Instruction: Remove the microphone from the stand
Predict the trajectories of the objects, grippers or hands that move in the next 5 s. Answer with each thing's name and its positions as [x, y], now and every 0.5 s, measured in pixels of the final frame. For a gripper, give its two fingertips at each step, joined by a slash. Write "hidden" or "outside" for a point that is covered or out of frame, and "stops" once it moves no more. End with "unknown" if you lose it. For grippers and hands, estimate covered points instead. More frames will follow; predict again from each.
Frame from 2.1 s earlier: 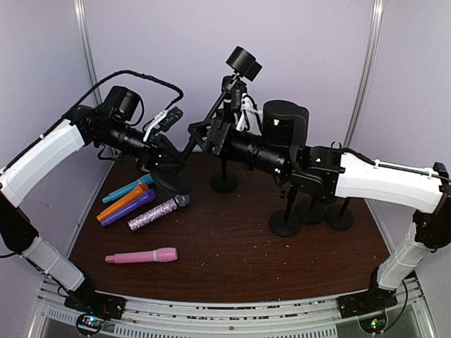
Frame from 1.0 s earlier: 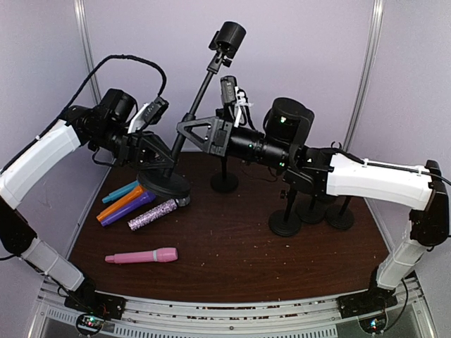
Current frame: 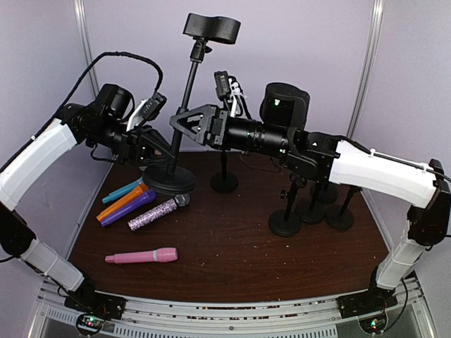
black stand with wide clip: [185, 107] [192, 108] [195, 111] [193, 111] [182, 104] [181, 102] [193, 111] [198, 115] [198, 115] [188, 108] [180, 101]
robot's left gripper: [177, 157]/[174, 160] [182, 154]/[181, 156] [182, 155]/[181, 158] [180, 157]/[179, 159] [171, 154]/[167, 155] [169, 155]/[164, 156] [181, 158]/[179, 160] [181, 159]/[180, 161] [181, 158]/[180, 161] [176, 157]/[173, 158] [169, 156]/[163, 157]
robot's right gripper: [171, 121]/[185, 127] [177, 133]/[189, 134] [179, 123]/[190, 125] [179, 124]/[186, 125] [170, 113]/[172, 114] [168, 113]/[167, 115] [180, 121]/[193, 127] [187, 119]/[201, 123] [186, 122]/[193, 124] [175, 116]/[180, 116] [169, 110]/[168, 111]

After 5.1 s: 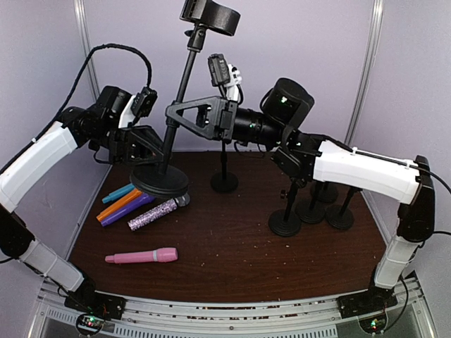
black stand with wide clip: [179, 100] [188, 105] [192, 109] [189, 107] [173, 99] [169, 107] [172, 119] [173, 123] [191, 154] [229, 179] [242, 194]
robot's left gripper: [169, 155]/[164, 157] [174, 154]/[171, 156] [176, 155]/[175, 157] [176, 154]/[175, 156] [169, 153]/[163, 155] [170, 155]/[165, 157] [171, 148]/[168, 149] [173, 151]/[171, 153] [167, 155]/[165, 166] [163, 161]/[164, 173] [163, 161]/[164, 174]
robot's right gripper: [167, 112]/[166, 113] [184, 117]/[200, 119] [178, 115]/[192, 117] [178, 123]/[185, 124] [162, 113]/[163, 114] [161, 119]/[156, 124] [181, 121]/[198, 124] [169, 126]/[176, 127] [191, 165]/[194, 164] [230, 187]/[233, 186] [238, 200]/[244, 199]

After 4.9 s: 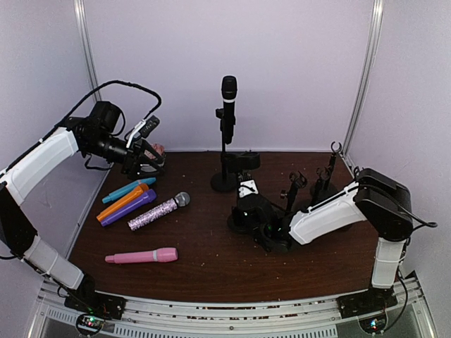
black stand with wide clip: [242, 192] [243, 199] [243, 201] [244, 203] [244, 203] [244, 203] [247, 201] [250, 198] [269, 178] [280, 164] [281, 161]
robot's left gripper: [163, 161]/[164, 174] [163, 159]/[163, 171] [162, 156]/[163, 169] [162, 155]/[162, 168] [162, 155]/[162, 167] [162, 155]/[162, 168] [162, 156]/[161, 168] [162, 154]/[161, 167] [162, 154]/[161, 166] [164, 156]/[164, 168] [155, 150]/[162, 163]
robot's right gripper: [239, 198]/[244, 197] [224, 216]/[249, 207] [222, 173]/[246, 154] [244, 193]/[256, 170] [247, 184]/[257, 161] [249, 180]/[256, 154] [239, 184]/[244, 160] [242, 181]/[248, 165] [262, 158]/[271, 145] [273, 146]/[292, 132] [268, 103]/[297, 93]

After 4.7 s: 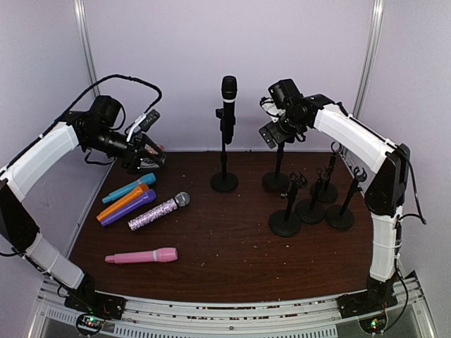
black stand with narrow clip: [224, 153] [224, 153] [224, 153] [223, 153] [217, 168] [216, 190] [223, 206] stops
black microphone: [228, 110] [228, 110] [228, 110] [227, 110] [223, 118] [229, 135] [241, 154] [241, 154] [243, 153] [246, 151] [247, 149]
robot's left gripper: [163, 156]/[164, 168] [147, 145]/[157, 158] [136, 140]/[150, 153] [140, 150]/[152, 162] [146, 158]/[154, 172] [162, 162]/[163, 181] [197, 159]/[192, 181] [221, 152]/[214, 172] [225, 161]/[220, 175] [223, 164]/[221, 170] [223, 163]/[220, 170]
robot's right gripper: [269, 139]/[292, 124] [255, 97]/[285, 88] [220, 113]/[243, 105] [224, 99]/[232, 97] [216, 107]/[225, 104] [211, 133]/[217, 127] [222, 154]/[233, 141] [232, 168]/[242, 157] [228, 163]/[238, 153] [228, 155]/[235, 148] [241, 135]/[249, 128]

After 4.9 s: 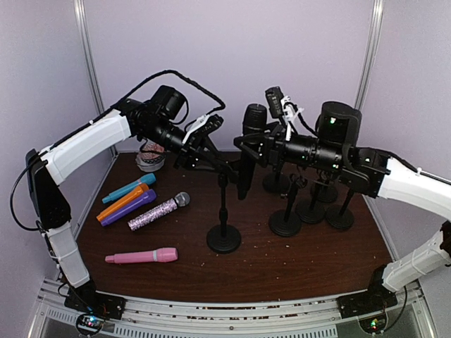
black stand with narrow clip: [223, 207] [223, 207] [223, 206] [223, 206] [223, 206] [223, 206] [223, 206] [223, 206] [223, 206] [222, 202] [220, 189]
black microphone: [249, 150] [228, 146] [207, 141] [176, 139] [166, 163] [159, 217] [154, 226] [153, 227] [153, 232] [154, 237] [154, 240]
robot's left gripper: [223, 163]/[220, 170] [218, 155]/[212, 179] [185, 146]/[177, 171] [173, 163]/[171, 169] [157, 181]/[157, 187] [141, 228]/[143, 235] [136, 227]/[138, 236] [137, 214]/[140, 228] [133, 184]/[142, 207] [130, 173]/[140, 193] [142, 175]/[150, 191]
robot's right gripper: [236, 140]/[243, 133] [256, 113]/[262, 107] [196, 126]/[206, 122] [168, 120]/[180, 118] [205, 117]/[234, 109] [246, 155]/[271, 146] [251, 214]/[274, 199] [227, 238]/[248, 221] [214, 217]/[234, 205] [214, 213]/[226, 206] [215, 209]/[221, 206]

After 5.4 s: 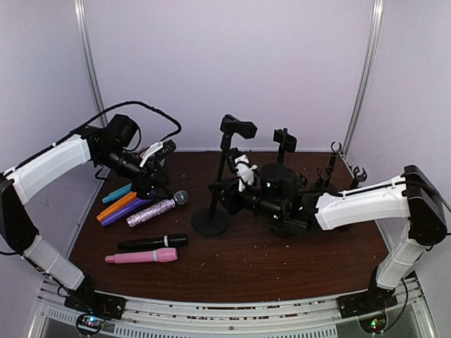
black stand with narrow clip: [219, 177] [202, 152] [201, 146] [199, 140] [193, 132] [187, 123] [182, 119] [179, 117] [179, 117] [184, 122] [190, 126]
robot's left gripper: [170, 183]/[171, 197] [190, 178]/[187, 187] [190, 183]/[188, 185] [189, 178]/[188, 180] [188, 171]/[188, 174] [184, 162]/[183, 163] [179, 159]/[175, 159] [179, 160]/[175, 161] [179, 160]/[175, 161] [181, 165]/[178, 165] [182, 164]/[182, 166]
robot's right gripper: [210, 187]/[215, 184] [190, 159]/[194, 157] [186, 152]/[190, 150] [186, 147]/[191, 147] [184, 143]/[202, 145] [186, 134]/[196, 133] [177, 139]/[177, 138] [170, 132]/[168, 133] [175, 119]/[173, 121] [179, 125]/[180, 126] [186, 132]/[192, 133]

